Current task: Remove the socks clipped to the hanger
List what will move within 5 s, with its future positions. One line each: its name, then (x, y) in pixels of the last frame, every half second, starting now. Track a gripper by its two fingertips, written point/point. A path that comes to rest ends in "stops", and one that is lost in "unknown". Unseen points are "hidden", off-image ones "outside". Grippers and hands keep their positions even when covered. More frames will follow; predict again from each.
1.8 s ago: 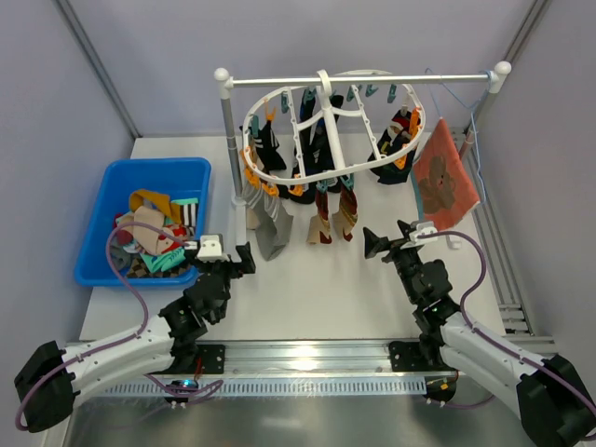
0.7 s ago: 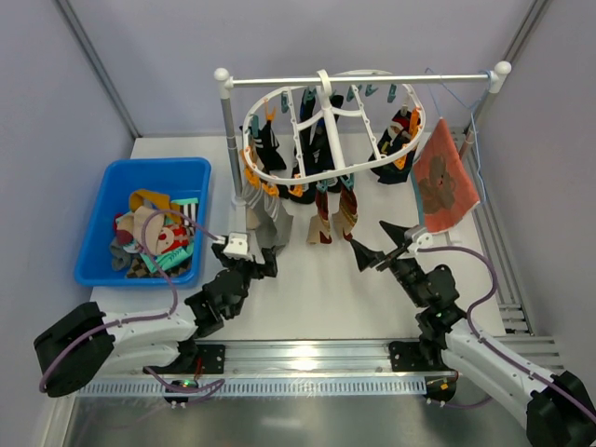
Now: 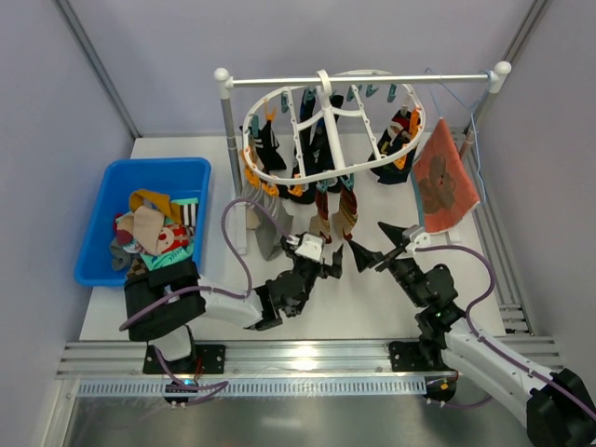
brown striped sock: (320, 220) (320, 218) (316, 214) (314, 216) (314, 217) (314, 218) (309, 220) (302, 234) (286, 240) (257, 230) (214, 184)
brown striped sock: (346, 214) (346, 214) (346, 214) (343, 214) hidden hidden (331, 217) (335, 215) (341, 208) (344, 210) (331, 214)
grey sock with white stripes: (277, 222) (277, 222) (277, 222) (277, 222) (277, 222) (277, 221) (271, 214) (271, 212) (275, 216) (275, 210) (274, 209)
robot's left gripper: (308, 232)/(342, 243) (307, 225)/(331, 229) (318, 231)/(318, 231) (313, 234)/(313, 234) (310, 235)/(310, 235) (308, 236)/(308, 236) (308, 237)/(308, 237) (305, 241)/(306, 241) (291, 238)/(292, 238) (251, 221)/(252, 221) (216, 176)/(216, 176)
robot's right gripper: (350, 240)/(378, 223) (351, 239)/(379, 221) (343, 239)/(370, 218) (303, 225)/(330, 199) (295, 210)/(325, 190) (297, 198)/(324, 183) (309, 180)/(312, 178) (298, 185)/(321, 172) (305, 205)/(338, 185) (331, 234)/(363, 215) (348, 238)/(382, 222)

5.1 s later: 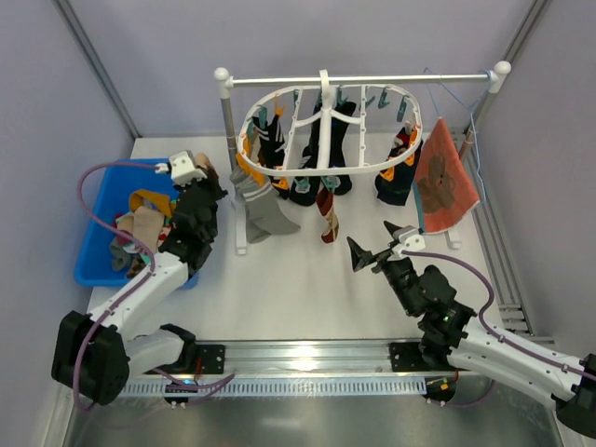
brown striped sock: (205, 174) (185, 185) (165, 201) (156, 209) stops
robot's left gripper: (208, 169)/(208, 168) (179, 171)/(179, 170) (162, 189)/(188, 168) (169, 184)/(197, 163) (236, 204)/(273, 199) (281, 227)/(318, 234) (304, 218)/(340, 226) (316, 217)/(350, 227) (324, 224)/(357, 235) (339, 233)/(339, 233) (338, 230)/(339, 230)
robot's right gripper: (348, 237)/(382, 222) (346, 237)/(380, 222) (346, 237)/(380, 222) (346, 237)/(380, 222) (349, 237)/(384, 222) (354, 236)/(389, 223) (356, 234)/(391, 222) (356, 234)/(391, 222) (357, 235)/(391, 223) (352, 237)/(386, 224) (340, 208)/(377, 192)

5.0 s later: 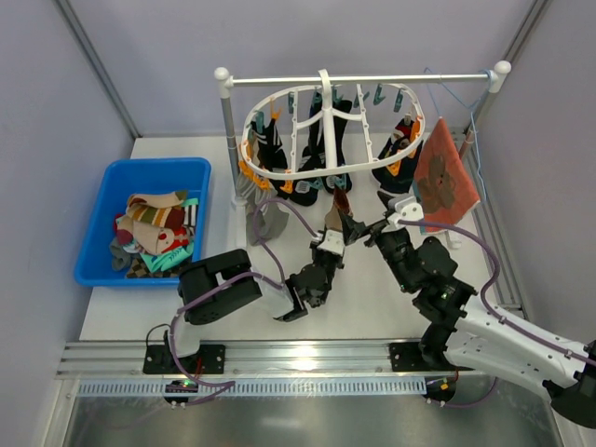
brown striped sock: (338, 214) (336, 215) (335, 214) (341, 227) (336, 240) (319, 241) (286, 229) (246, 219) (206, 209) (191, 205) (183, 202)
grey sock with white stripes: (271, 212) (271, 212) (271, 212) (270, 214) (274, 218) (276, 219) (273, 215) (267, 210) (261, 204) stops
robot's left gripper: (338, 230)/(339, 230) (336, 233)/(336, 233) (335, 233)/(336, 233) (335, 233)/(335, 233) (333, 234)/(334, 234) (311, 229)/(312, 229) (276, 221)/(277, 221) (236, 212)/(236, 212) (198, 200)/(199, 199) (164, 189)/(164, 189) (148, 189)/(148, 188)
robot's right gripper: (340, 208)/(377, 192) (320, 195)/(356, 177) (329, 177)/(361, 164) (336, 170)/(342, 166) (325, 177)/(354, 161) (336, 193)/(372, 174) (347, 203)/(383, 187) stops

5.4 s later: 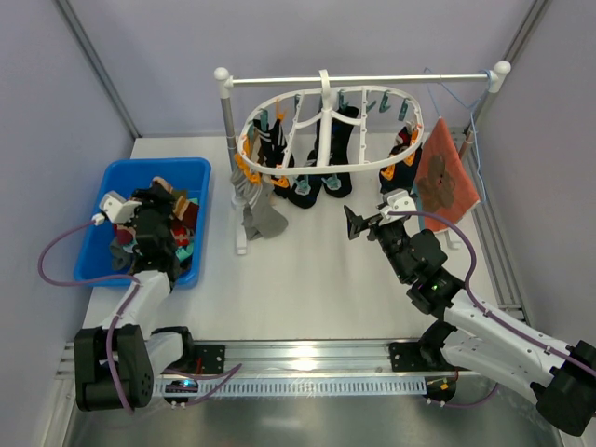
brown striped sock: (176, 200) (185, 195) stops
grey sock with white stripes: (264, 208) (266, 208) (267, 208) (267, 208) (267, 208) (271, 207) (284, 211) (303, 220) (304, 225) stops
robot's left gripper: (147, 199)/(156, 184) (154, 199)/(172, 177) (195, 210)/(221, 200) (218, 213)/(248, 216) (239, 217)/(267, 222) (268, 218)/(268, 218) (292, 226)/(292, 227) (316, 234)/(317, 234) (317, 240)/(318, 240) (315, 243)/(315, 243) (310, 244)/(311, 244)
robot's right gripper: (346, 206)/(382, 191) (346, 206)/(381, 191) (348, 206)/(385, 191) (349, 208)/(385, 193) (349, 208)/(385, 193) (349, 208)/(385, 193) (350, 208)/(386, 193) (343, 218)/(377, 198) (320, 225)/(345, 193) (286, 223)/(304, 187) (272, 220)/(292, 187)

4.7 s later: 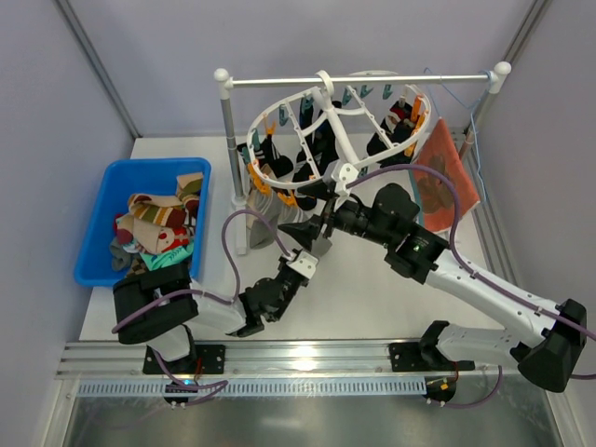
grey sock with white stripes: (304, 229) (303, 230) (302, 230) (301, 230) (301, 230) (301, 230) (301, 230) (301, 231) (306, 252) (302, 254) (275, 233)
robot's left gripper: (312, 244)/(312, 244) (309, 244)/(309, 244) (307, 244)/(308, 244) (306, 244)/(306, 245) (306, 244)/(306, 245) (306, 245)/(307, 245) (306, 245)/(307, 245) (309, 248)/(310, 248) (312, 250)/(312, 250) (303, 247)/(304, 247) (256, 225)/(257, 225)
robot's right gripper: (279, 225)/(297, 190) (266, 226)/(286, 193) (262, 228)/(284, 197) (264, 222)/(291, 196) (271, 214)/(300, 189) (270, 212)/(300, 189) (266, 207)/(292, 186) (263, 203)/(284, 186) (271, 189)/(277, 185) (263, 205)/(291, 183) (303, 215)/(336, 195)

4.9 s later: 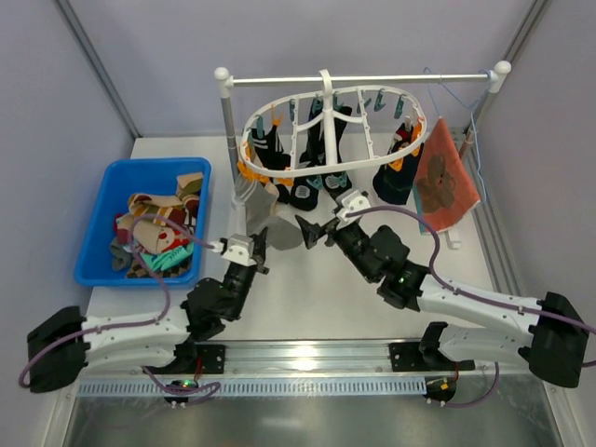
grey sock with white stripes: (279, 234) (243, 232) (191, 188) (179, 189) (169, 197) (168, 201) stops
robot's left gripper: (265, 227)/(266, 227) (226, 218)/(227, 218) (169, 178)/(169, 177) (156, 179)/(156, 178) (149, 199)/(149, 199) (148, 205)/(166, 181) (180, 193)/(207, 176) (213, 195)/(244, 195) (228, 206)/(256, 210) (238, 207)/(264, 211) (262, 202)/(262, 203)
robot's right gripper: (297, 215)/(329, 193) (341, 208)/(378, 193) (360, 200)/(396, 189) (356, 202)/(391, 190) stops

